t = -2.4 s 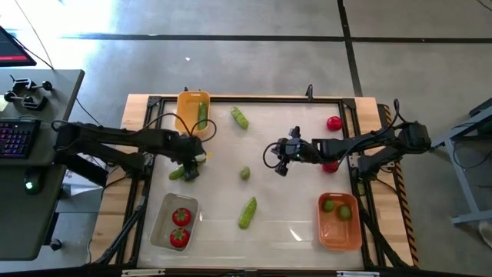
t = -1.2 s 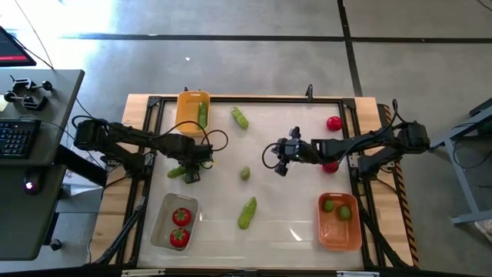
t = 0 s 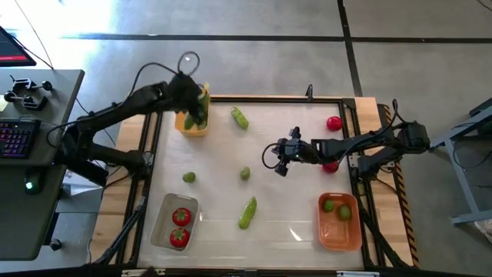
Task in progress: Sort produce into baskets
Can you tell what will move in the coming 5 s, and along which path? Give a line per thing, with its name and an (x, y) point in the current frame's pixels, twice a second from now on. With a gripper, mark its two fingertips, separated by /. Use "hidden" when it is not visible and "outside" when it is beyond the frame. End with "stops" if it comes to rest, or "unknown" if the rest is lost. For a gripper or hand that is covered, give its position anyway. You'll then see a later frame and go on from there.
robot's left gripper: (197, 101)/(201, 105) (197, 99)/(201, 102) (197, 107)/(201, 110) (195, 108)/(200, 111) (195, 108)/(199, 111) (193, 108)/(200, 112) (190, 106)/(198, 111) (200, 108)/(206, 113) (196, 114)/(198, 115) (188, 113)/(188, 113) (187, 113)/(187, 113)

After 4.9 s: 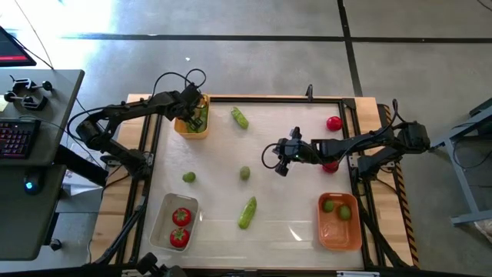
robot's left gripper: (187, 113)/(187, 113) (187, 115)/(187, 115) (190, 117)/(190, 117) (190, 114)/(190, 114) (189, 110)/(189, 110) (205, 109)/(205, 109) (215, 125)/(215, 125) (217, 137)/(217, 137) (221, 143)/(221, 143) (225, 146)/(225, 146) (225, 146)/(225, 146)

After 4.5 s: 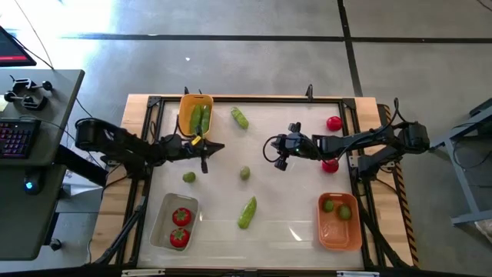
robot's right gripper: (271, 144)/(271, 144) (271, 144)/(271, 144) (270, 149)/(270, 148) (265, 155)/(266, 150) (263, 156)/(266, 148) (262, 154)/(266, 146) (261, 155)/(264, 146) (258, 159)/(260, 151) (252, 161)/(255, 153) (250, 157)/(253, 148) (266, 154)/(270, 146)

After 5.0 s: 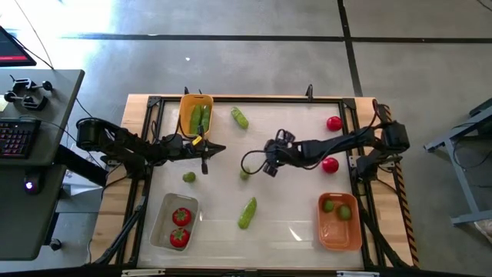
red tomato: (334, 124) (334, 124) hidden hidden (334, 124) (333, 125) (333, 126) hidden (274, 151) (270, 157) (265, 167)
robot's left gripper: (226, 148)/(226, 148) (226, 148)/(226, 148) (226, 148)/(226, 148) (227, 148)/(227, 148) (227, 148)/(227, 148) (227, 148)/(227, 148) (227, 148)/(227, 148) (227, 148)/(227, 148) (227, 154)/(227, 154) (238, 163)/(237, 169) (248, 163)/(245, 176)
robot's right gripper: (266, 154)/(270, 146) (293, 138)/(298, 133) (318, 128)/(324, 126) (326, 125)/(337, 122) (328, 120)/(342, 118) (328, 123)/(341, 122) (325, 128)/(337, 125) (312, 134)/(324, 130) (280, 145)/(289, 139) (268, 161)/(274, 152) (265, 174)/(267, 163)

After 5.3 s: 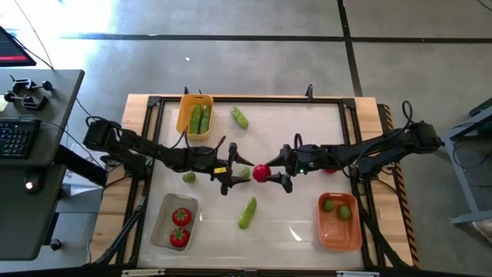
red tomato: (261, 173) (261, 175) (261, 176) (261, 177) (261, 176) (272, 174) (295, 165) hidden hidden hidden (299, 172)
robot's left gripper: (254, 166)/(251, 179) (258, 171)/(254, 184) (262, 170)/(257, 184) (261, 171)/(255, 183) (260, 171)/(256, 183) (256, 173)/(253, 182) (252, 176)/(251, 179) (244, 169)/(244, 169) (238, 166)/(238, 166) stops
robot's right gripper: (264, 177)/(266, 166) (264, 179)/(265, 167) (264, 181)/(264, 169) (264, 181)/(264, 169) (263, 181)/(261, 170) (263, 179)/(263, 166) (280, 167)/(285, 155) (296, 164)/(302, 153) (299, 180)/(303, 168) (301, 196)/(305, 182) (303, 188)/(304, 175)

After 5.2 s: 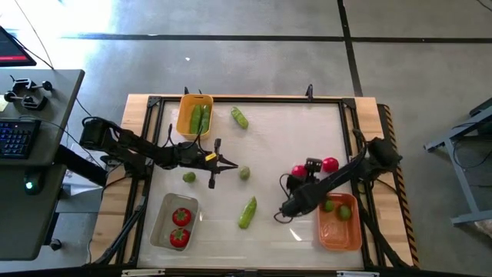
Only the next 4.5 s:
red tomato: (299, 172) (293, 171) hidden (295, 172) hidden (267, 158) (266, 142) (267, 133) (266, 130) (257, 132)
robot's left gripper: (238, 167)/(238, 167) (238, 168)/(238, 168) (238, 170)/(238, 170) (237, 169)/(237, 169) (238, 167)/(238, 168) (238, 163)/(238, 165) (240, 147)/(242, 156) (244, 130)/(249, 143) (247, 129)/(254, 146) (247, 127)/(255, 144)
robot's right gripper: (308, 179)/(311, 166) (300, 175)/(304, 161) (290, 173)/(299, 162) (290, 175)/(298, 165) (286, 175)/(291, 168) (271, 162)/(276, 155) (266, 147)/(271, 139) (273, 137)/(277, 129) (271, 136)/(274, 128) (261, 137)/(265, 129)

